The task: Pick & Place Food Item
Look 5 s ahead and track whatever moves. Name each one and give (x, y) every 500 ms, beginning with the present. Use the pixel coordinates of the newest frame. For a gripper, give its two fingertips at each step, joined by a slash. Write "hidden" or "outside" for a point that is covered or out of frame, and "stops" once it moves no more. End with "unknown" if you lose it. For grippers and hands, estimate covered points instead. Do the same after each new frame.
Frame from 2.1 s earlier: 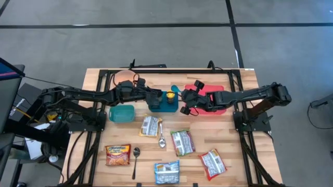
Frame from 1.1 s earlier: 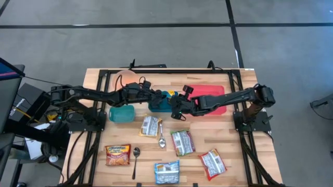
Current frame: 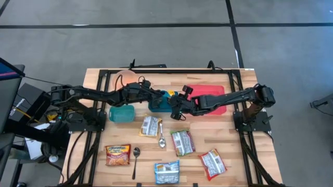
teal plastic spoon: (172, 99) (168, 99) (160, 100) (145, 104) (135, 106) (129, 108) (125, 108) (122, 107) (125, 108) stops
teal plastic container: (122, 114) (122, 114) (122, 114) (122, 114) (122, 114) (122, 114) (122, 114) (122, 114) (125, 114) (129, 114) (130, 113)
robot's left gripper: (165, 93)/(165, 93) (163, 91)/(163, 91) (149, 92)/(149, 92) (135, 97)/(135, 97) (128, 98)/(128, 98) (120, 100)/(120, 100) (116, 99)/(116, 99) (112, 100)/(113, 100) (116, 101)/(117, 101) (126, 99)/(126, 99) (123, 101)/(123, 101)
robot's right gripper: (173, 99)/(174, 97) (183, 102)/(186, 96) (191, 102)/(195, 96) (196, 98)/(198, 96) (198, 96)/(198, 96) stops

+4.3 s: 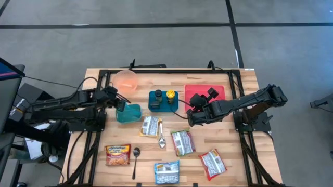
robot's left gripper: (123, 101)/(123, 101) (125, 100)/(125, 100) (119, 101)/(119, 101) (114, 98)/(114, 98) (113, 94)/(113, 94) (120, 98)/(120, 98) (123, 101)/(123, 101) (124, 102)/(125, 102) (123, 103)/(124, 104) (121, 104)/(122, 105) (120, 104)/(123, 105)

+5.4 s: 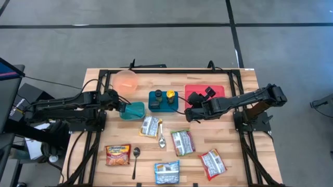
robot's left gripper: (120, 104)/(123, 105) (117, 105)/(123, 106) (117, 105)/(123, 107) (118, 103)/(123, 105) (122, 101)/(126, 103) (133, 106)/(133, 110) (139, 123)/(138, 128) (135, 142)/(134, 147) (135, 143)/(135, 148) (136, 144)/(136, 149) (136, 147)/(137, 152)

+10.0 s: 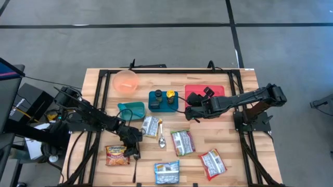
dark metal spoon: (136, 166) (138, 163) (140, 142) (141, 121) (140, 108) (135, 105) (130, 104) (128, 105) (129, 107) (130, 108) (130, 109)
robot's left gripper: (137, 154)/(137, 154) (139, 151)/(139, 151) (141, 130)/(141, 130) (137, 108)/(137, 108) (131, 101)/(131, 101) (125, 99)/(125, 99) (121, 99)/(121, 99) (118, 102)/(118, 102) (119, 103)/(119, 103) (118, 103)/(120, 104) (121, 103)/(124, 104)

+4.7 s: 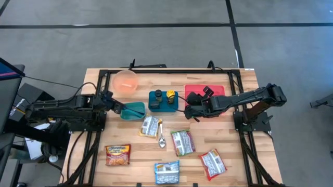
robot's left gripper: (118, 103)/(120, 104) (127, 104)/(129, 105) (136, 110)/(136, 112) (145, 126)/(145, 129) (146, 133)/(146, 136) stops
robot's right gripper: (192, 97)/(192, 97) (193, 96)/(193, 96) (192, 97)/(192, 97) (194, 103)/(194, 103) (200, 129)/(200, 129) (214, 142)/(214, 142) (211, 150)/(211, 150) (214, 144)/(214, 144) (219, 147)/(219, 146) (217, 151)/(221, 147) (216, 153)/(219, 149)

